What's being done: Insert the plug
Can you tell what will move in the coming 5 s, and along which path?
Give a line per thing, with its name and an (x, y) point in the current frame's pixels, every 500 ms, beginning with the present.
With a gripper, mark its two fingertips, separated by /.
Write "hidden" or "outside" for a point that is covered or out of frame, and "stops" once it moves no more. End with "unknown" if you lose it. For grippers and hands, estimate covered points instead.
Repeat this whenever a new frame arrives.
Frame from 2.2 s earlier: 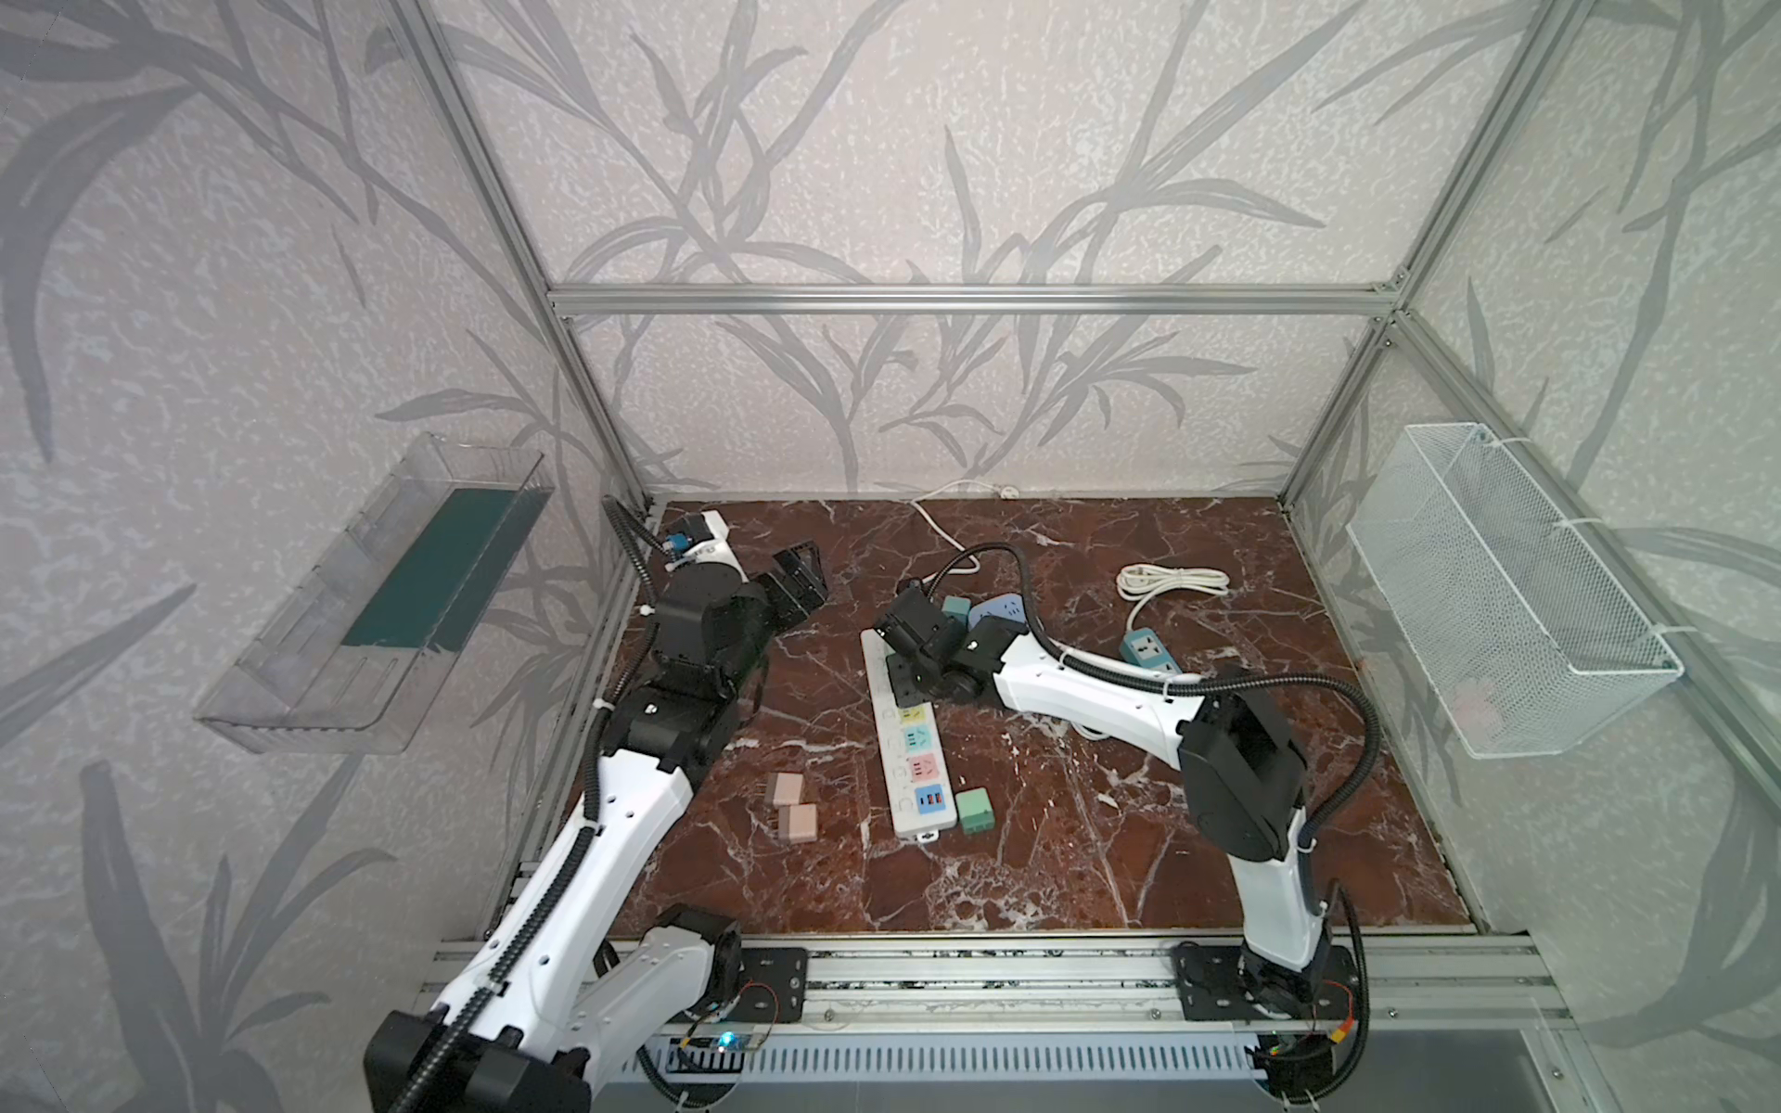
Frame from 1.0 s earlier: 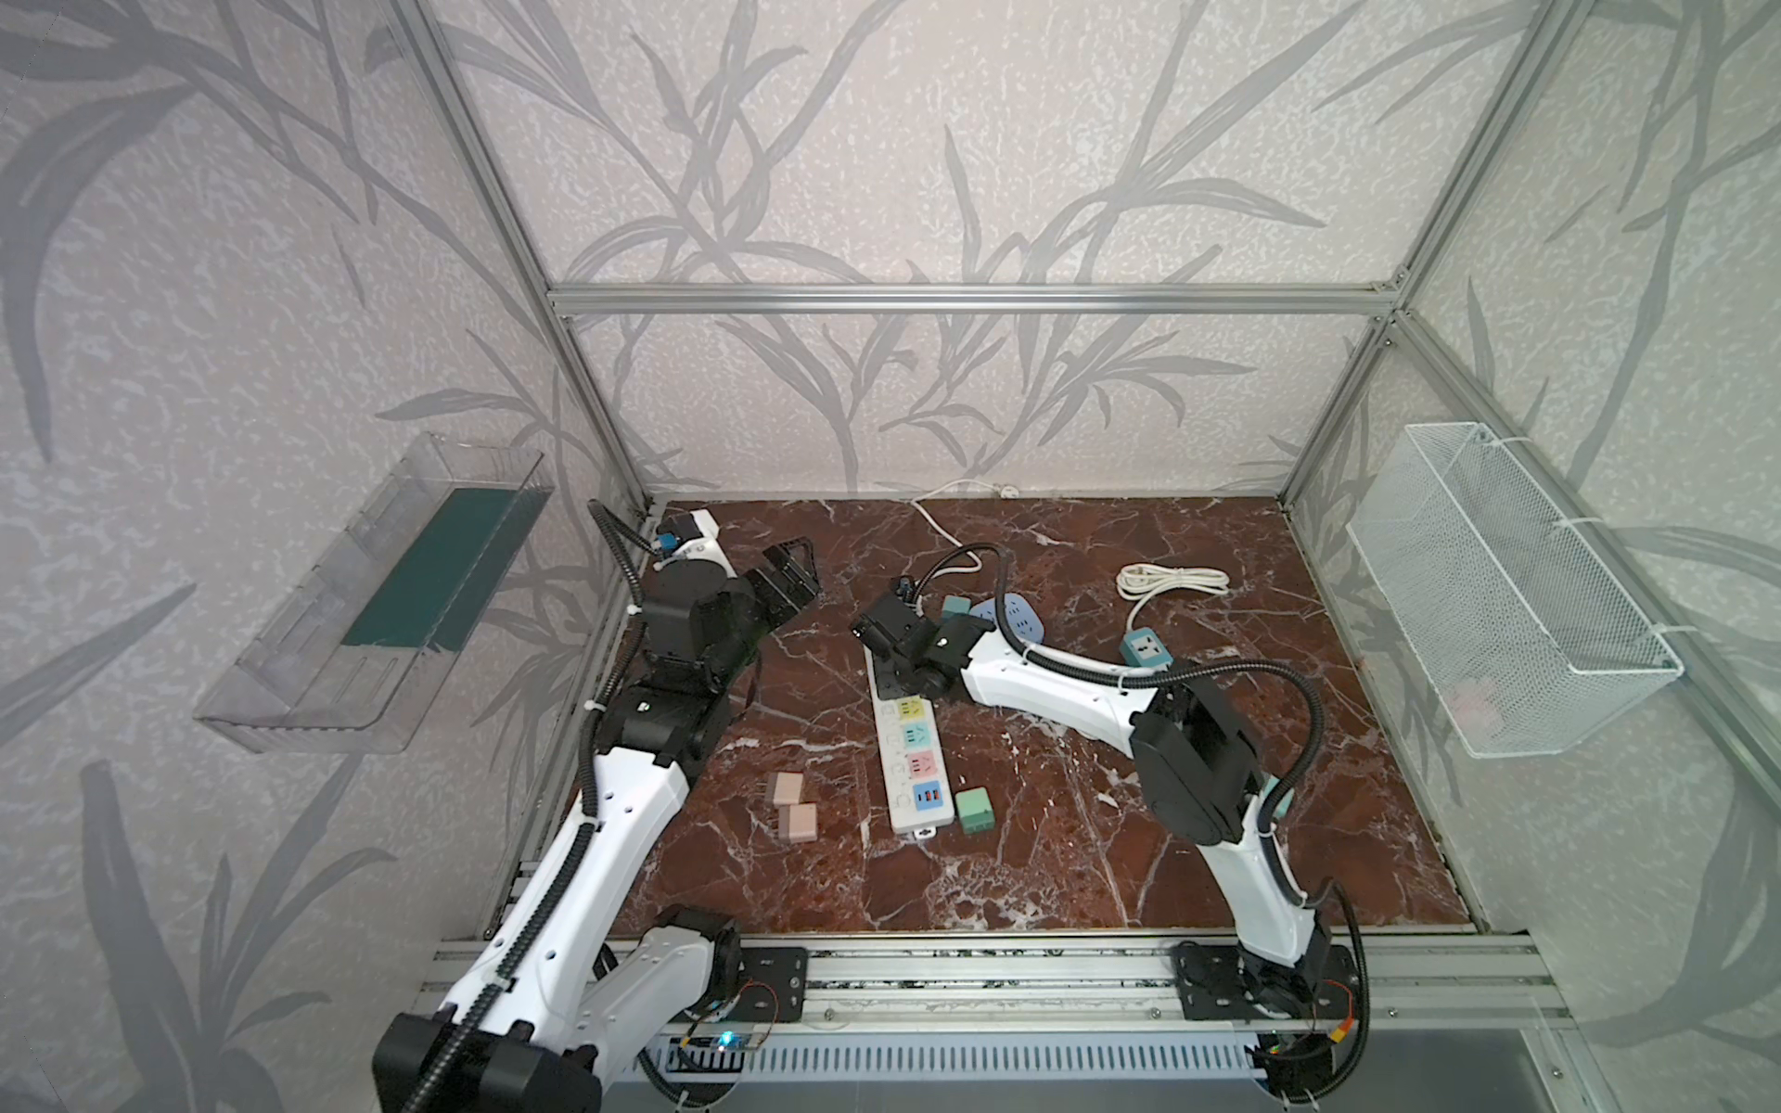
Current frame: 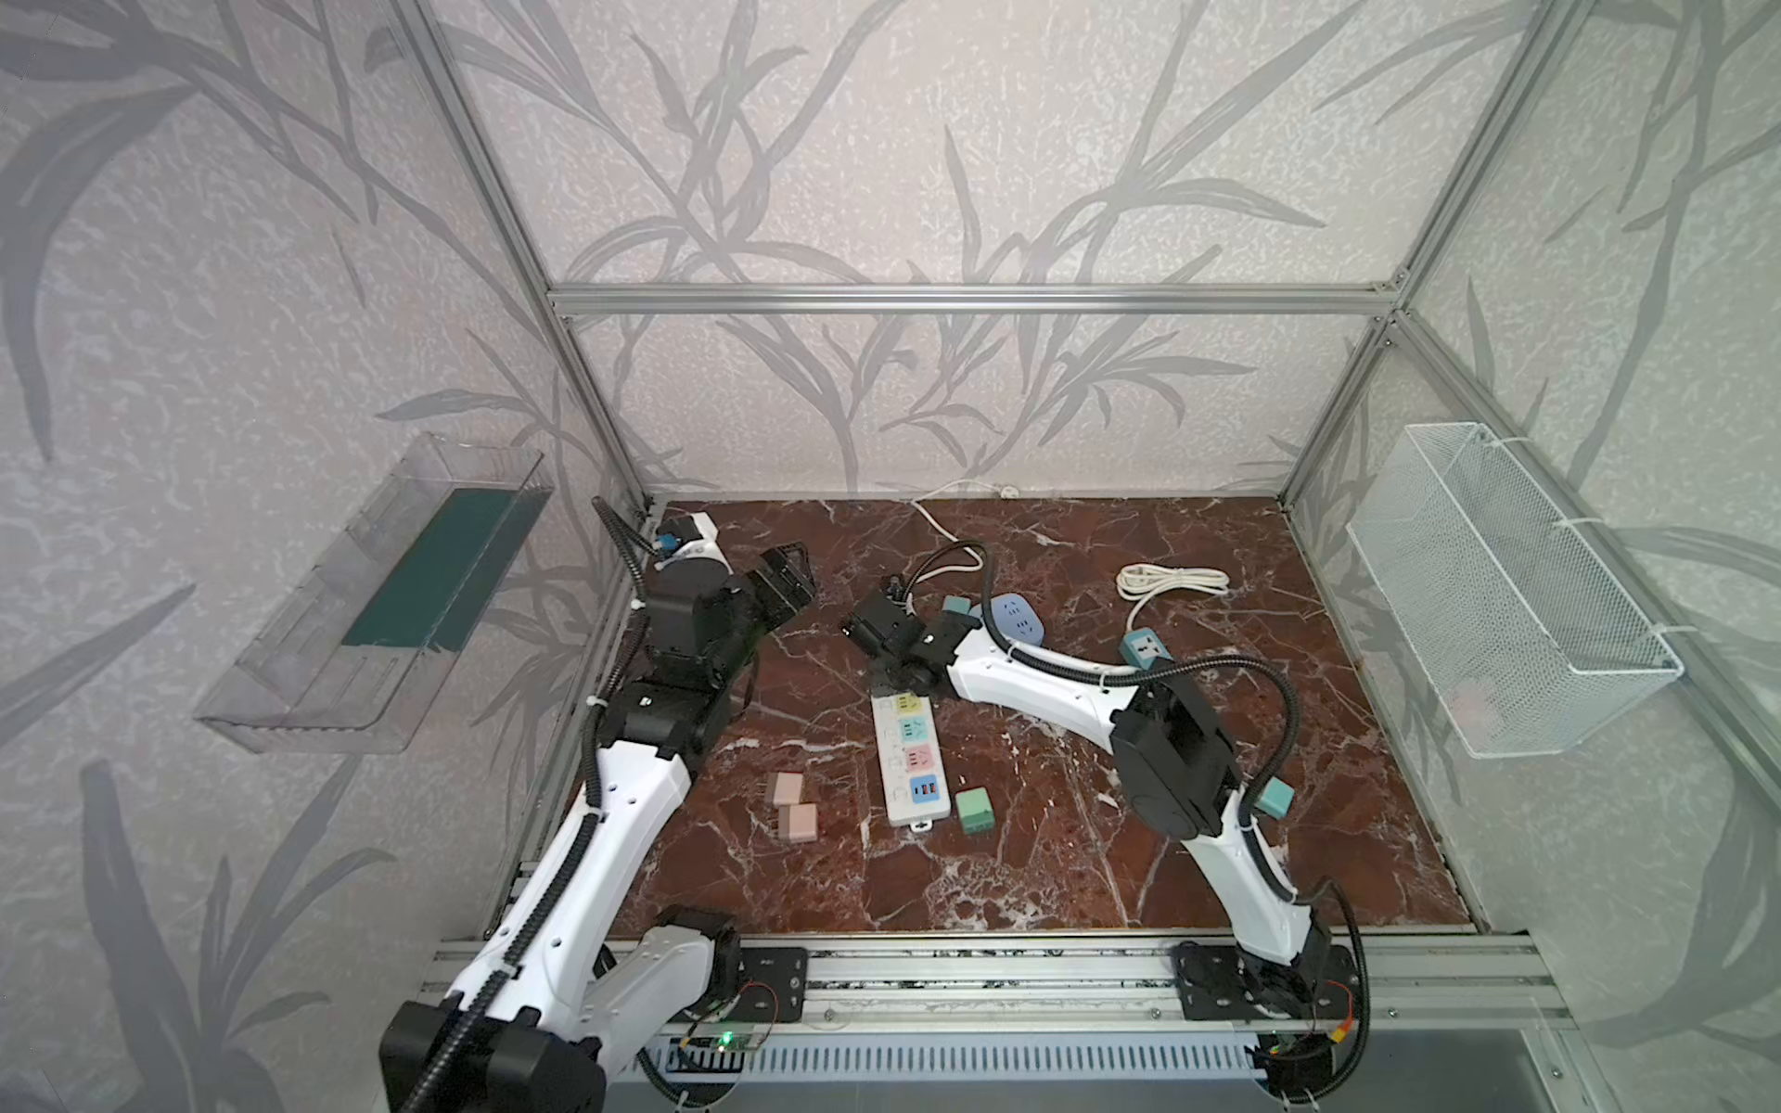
robot's left gripper: (755, 582)/(798, 549) (754, 580)/(797, 545) (753, 580)/(797, 546) (761, 582)/(804, 548) (767, 585)/(807, 551) (771, 587)/(811, 553) (772, 587)/(811, 553) (774, 588)/(813, 554) (776, 588)/(814, 554) (778, 589)/(817, 556) (806, 591)/(855, 569)
robot's right gripper: (888, 668)/(903, 665) (882, 674)/(905, 669) (878, 667)/(913, 658) (895, 658)/(929, 648) (910, 681)/(944, 670) (887, 633)/(923, 622) (897, 640)/(928, 632) (889, 609)/(921, 600) (890, 623)/(920, 613) (900, 622)/(935, 610) (992, 739)/(1037, 715)

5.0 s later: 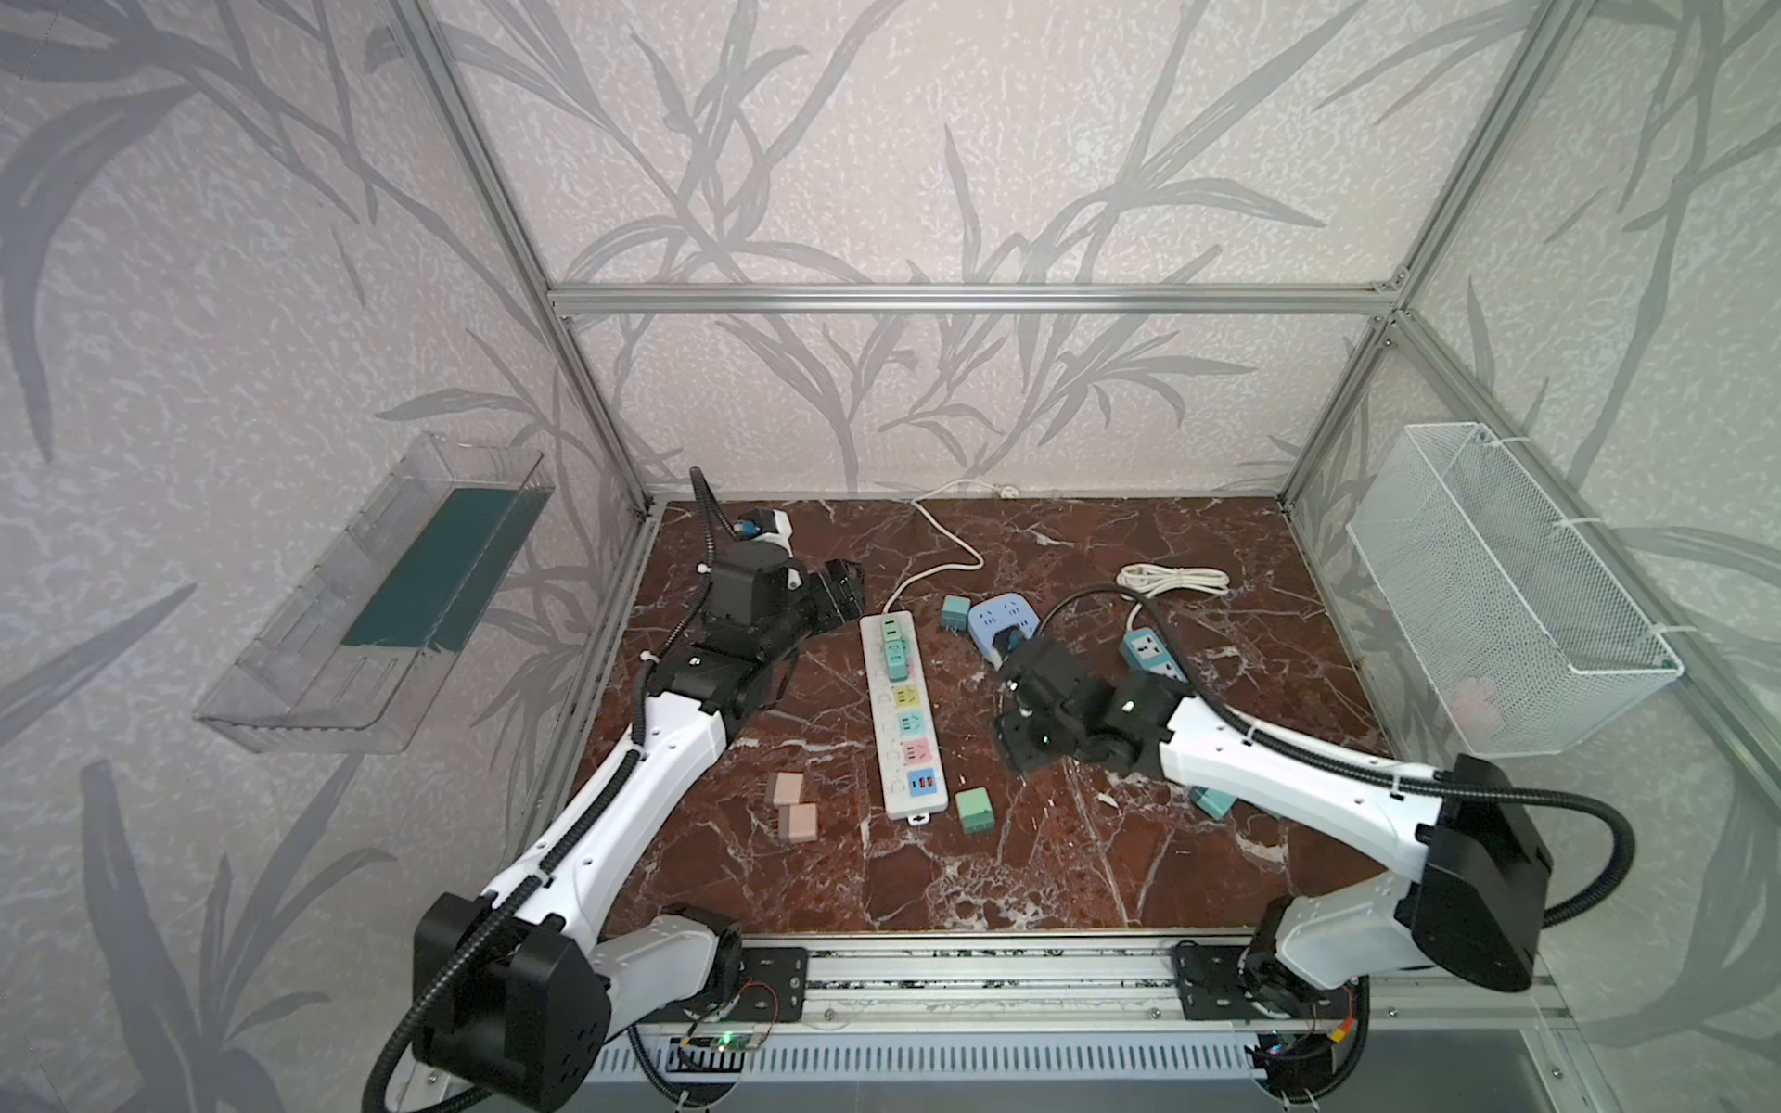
green cube plug: (974, 810) (974, 810) hidden hidden hidden (993, 785) (993, 785) hidden hidden (1025, 745) (1027, 743)
robot's left gripper: (806, 591)/(855, 569) (796, 590)/(846, 567) (797, 590)/(847, 567) (795, 592)/(846, 569) (809, 605)/(862, 584) (931, 656)/(985, 676) (972, 760)/(1016, 794) (978, 779)/(1011, 802) (1002, 742)/(1024, 759) (1034, 725)/(1051, 750) (1042, 729)/(1057, 755)
robot's right gripper: (992, 739)/(1037, 715) (974, 826)/(1018, 800) (967, 819)/(999, 804) (999, 787)/(1038, 778) (961, 807)/(1011, 796) (1084, 726)/(1133, 728) (1129, 724)/(1179, 729) (1125, 727)/(1175, 729) (1129, 709)/(1168, 710) (1051, 709)/(1083, 698) (1027, 731)/(1042, 724)

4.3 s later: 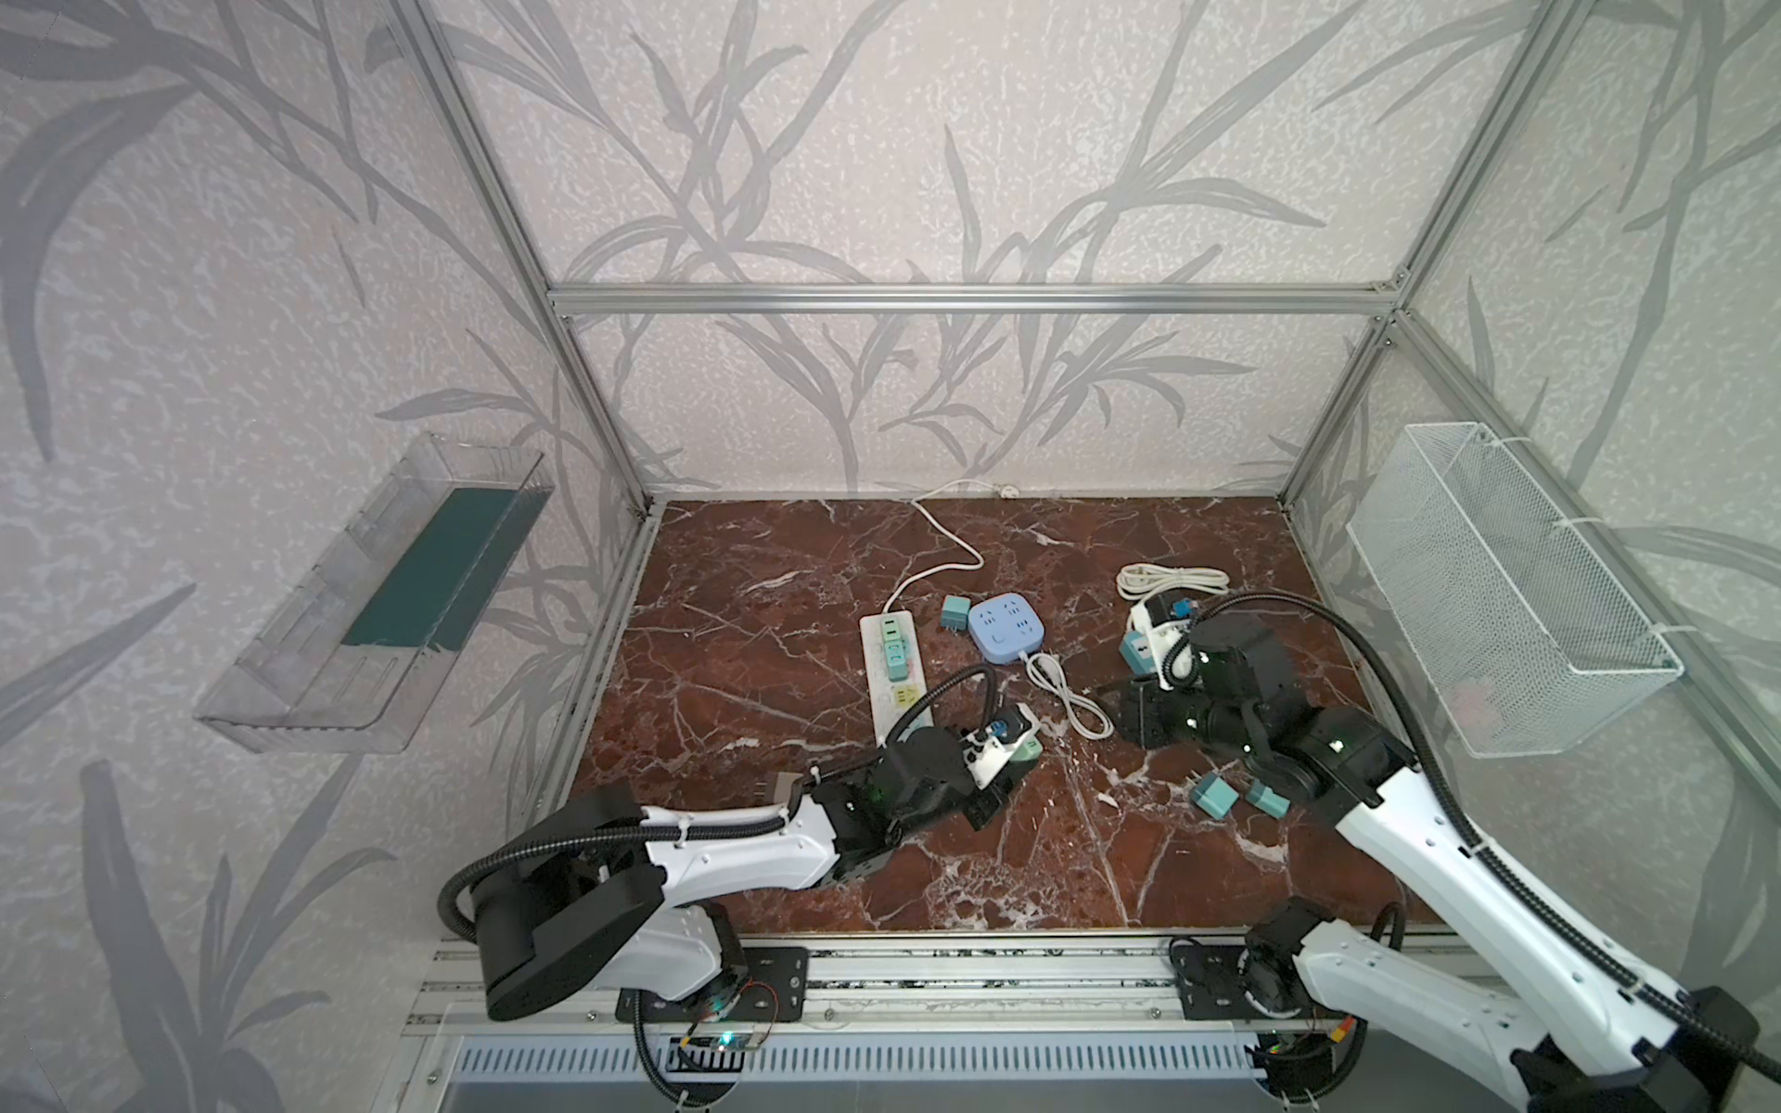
robot's left gripper: (1017, 737)/(1034, 760) (1041, 730)/(1056, 756) (1036, 725)/(1053, 750) (1033, 722)/(1050, 746) (998, 680)/(1045, 726) (738, 527)/(816, 505) (748, 597)/(814, 567) stops
robot's right gripper: (1091, 695)/(1118, 689) (1024, 730)/(1053, 717) (1027, 728)/(1037, 724) (1017, 740)/(1038, 731) (1029, 714)/(1042, 709) (936, 711)/(951, 705) (894, 691)/(909, 686) stops

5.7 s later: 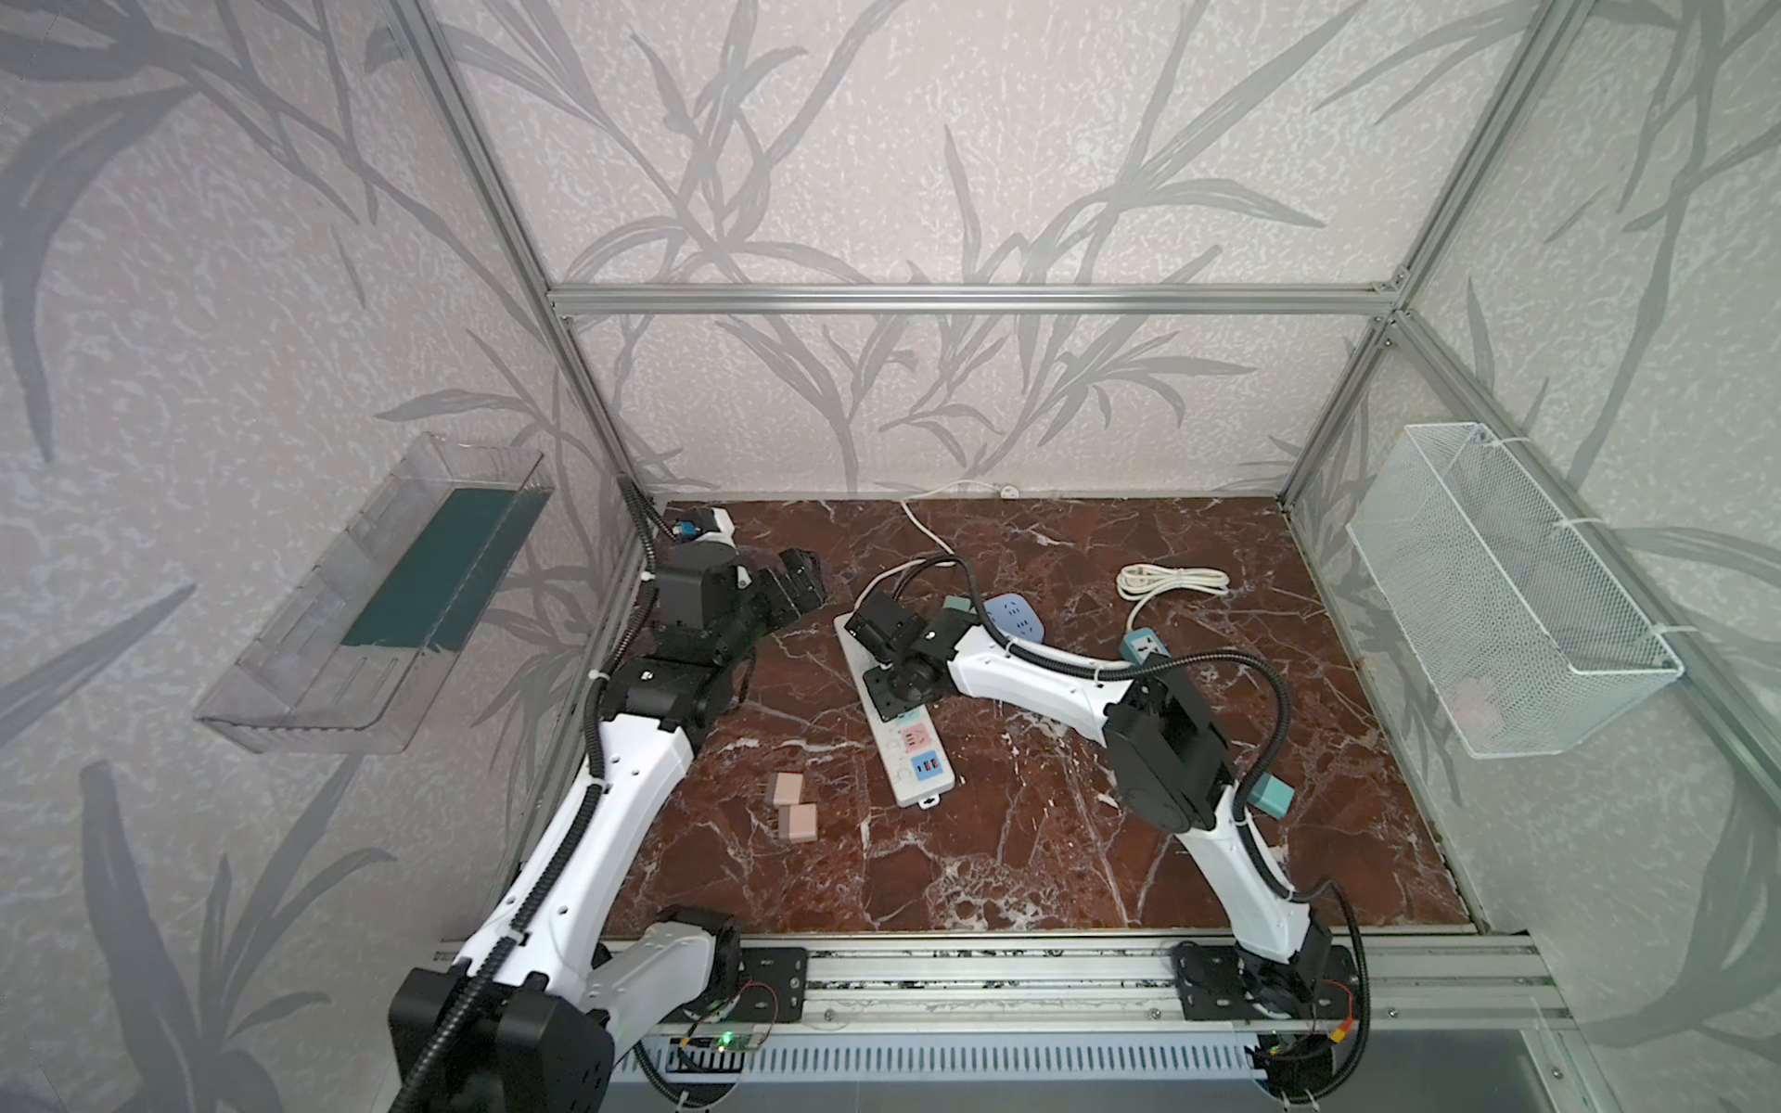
teal cube plug: (954, 612) hidden hidden (954, 612) (954, 612) (954, 612) (954, 614) hidden hidden (966, 559) (981, 642)
robot's left gripper: (753, 593)/(811, 558) (744, 592)/(803, 557) (741, 593)/(799, 557) (752, 600)/(803, 567) (876, 571)/(929, 567) (925, 579)/(968, 585) (931, 595)/(971, 603) (940, 611)/(974, 620) (948, 617)/(965, 622) (948, 586)/(970, 591) (971, 645)/(987, 667)
robot's right gripper: (876, 699)/(906, 685) (880, 651)/(918, 636) (889, 667)/(922, 653) (913, 655)/(953, 637) (1056, 668)/(1102, 661) (1074, 690)/(1121, 684) (1077, 691)/(1125, 686) (1071, 694)/(1119, 688) (1071, 691)/(1118, 686) (1071, 683)/(1117, 675) (1083, 659)/(1083, 659)

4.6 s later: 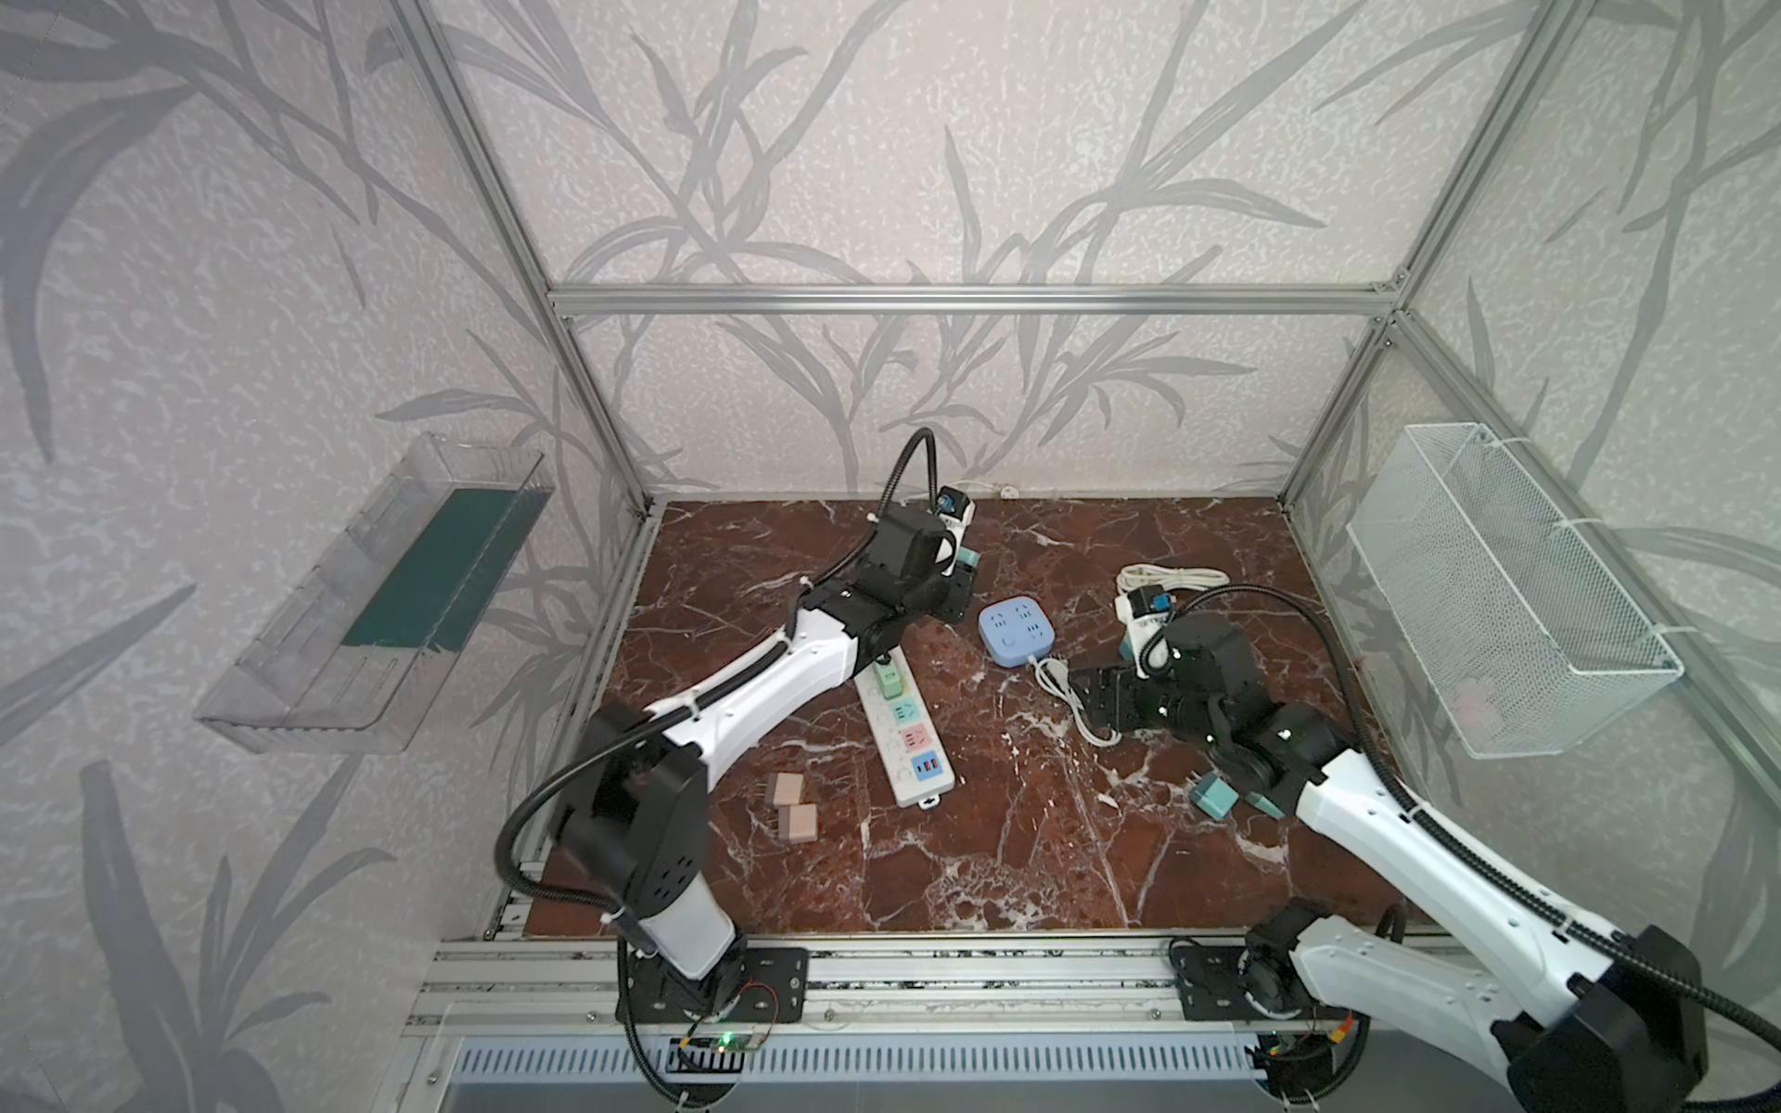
teal cube plug: (966, 559) (985, 662) (1015, 683) (1024, 690) (1023, 685) (999, 672) hidden hidden hidden hidden hidden
robot's left gripper: (951, 569)/(974, 577) (984, 653)/(998, 678) (1004, 675)/(1014, 702) (1011, 684)/(1021, 713) (1006, 678)/(1017, 706) (924, 588)/(982, 632) (734, 544)/(808, 517) (734, 565)/(799, 535) stops
robot's right gripper: (1070, 676)/(1115, 667) (1072, 658)/(1076, 656) (1008, 692)/(1031, 680) (1002, 683)/(1016, 678) (1004, 687)/(1014, 683) (1016, 640)/(1029, 636) (919, 694)/(934, 686) (894, 698)/(908, 690) stops

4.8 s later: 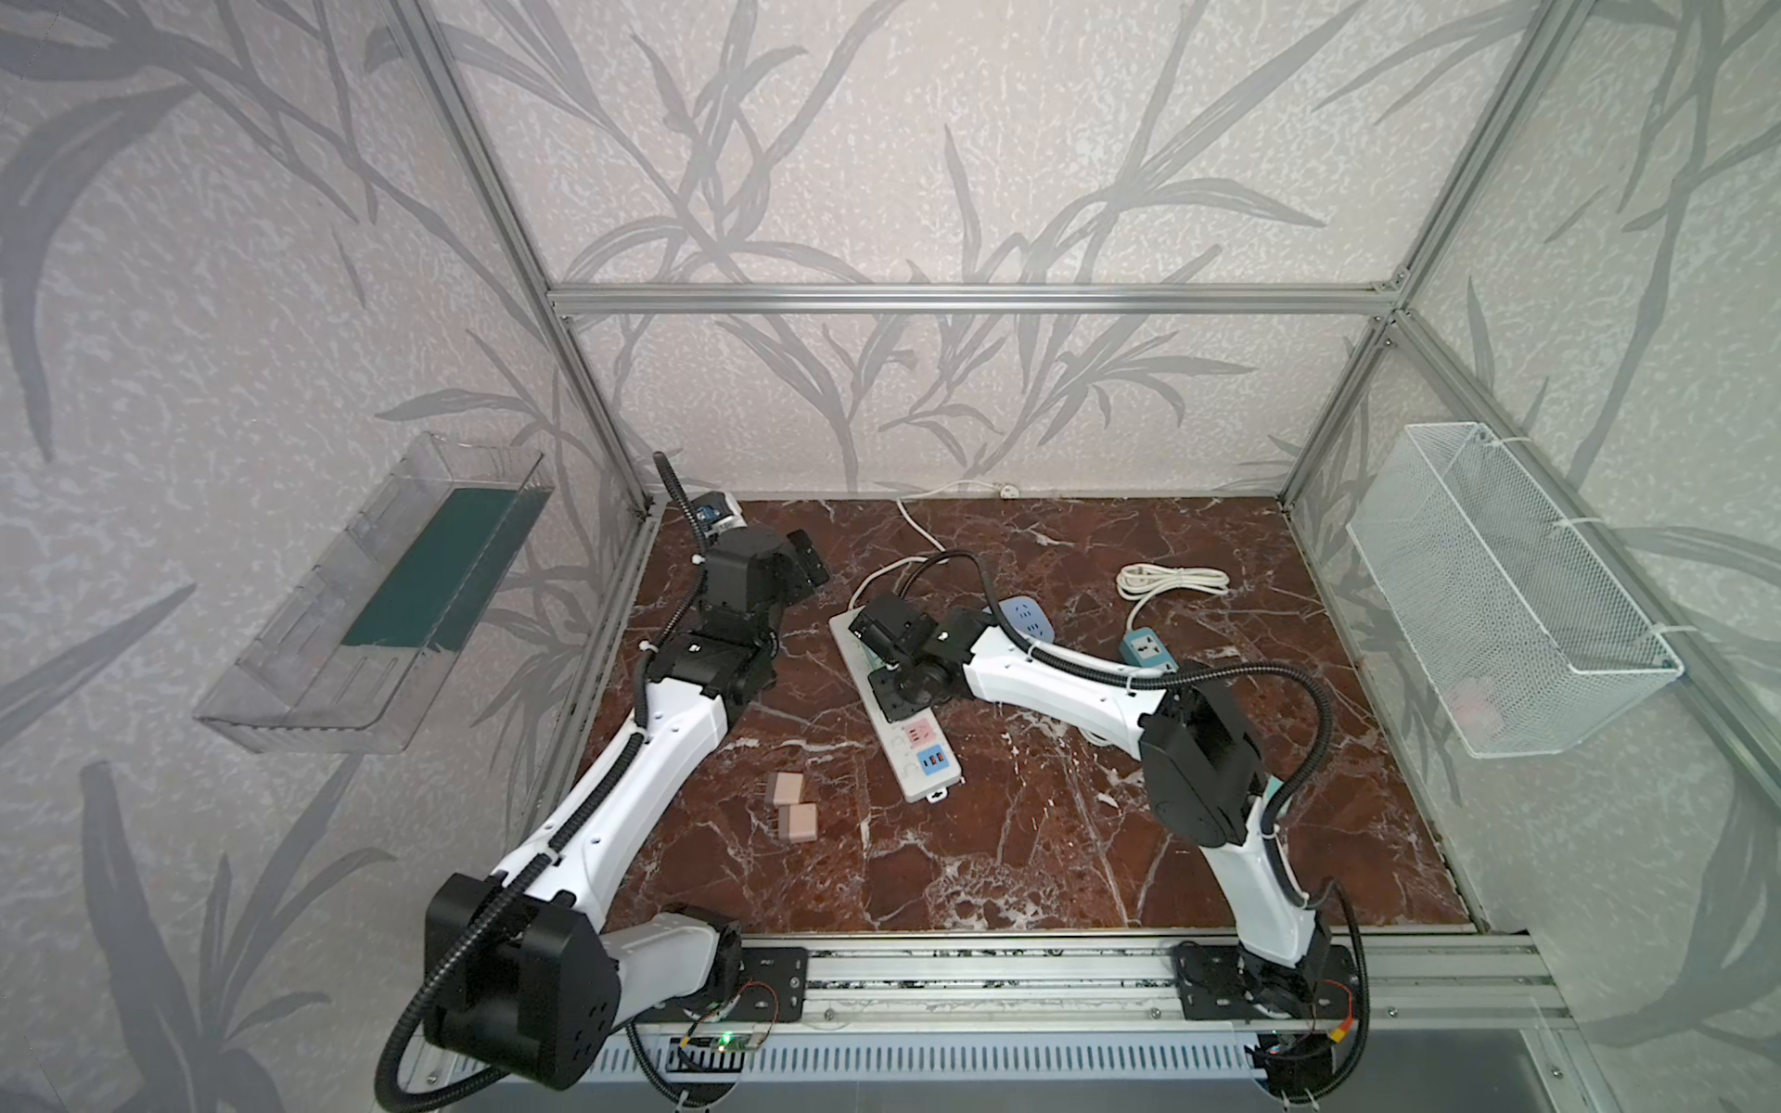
robot's left gripper: (739, 569)/(798, 536) (735, 567)/(794, 534) (734, 568)/(793, 535) (736, 568)/(794, 535) (736, 570)/(794, 537) (766, 563)/(817, 535) (838, 569)/(882, 552) (864, 573)/(907, 559) stops
robot's right gripper: (893, 694)/(908, 687) (891, 697)/(906, 689) (889, 697)/(904, 690) (889, 690)/(920, 673) (909, 692)/(939, 676) (946, 682)/(987, 662) (1176, 717)/(1235, 738) (1188, 755)/(1232, 783) (1188, 759)/(1224, 784) (1184, 763)/(1220, 792) (1144, 757)/(1182, 782)

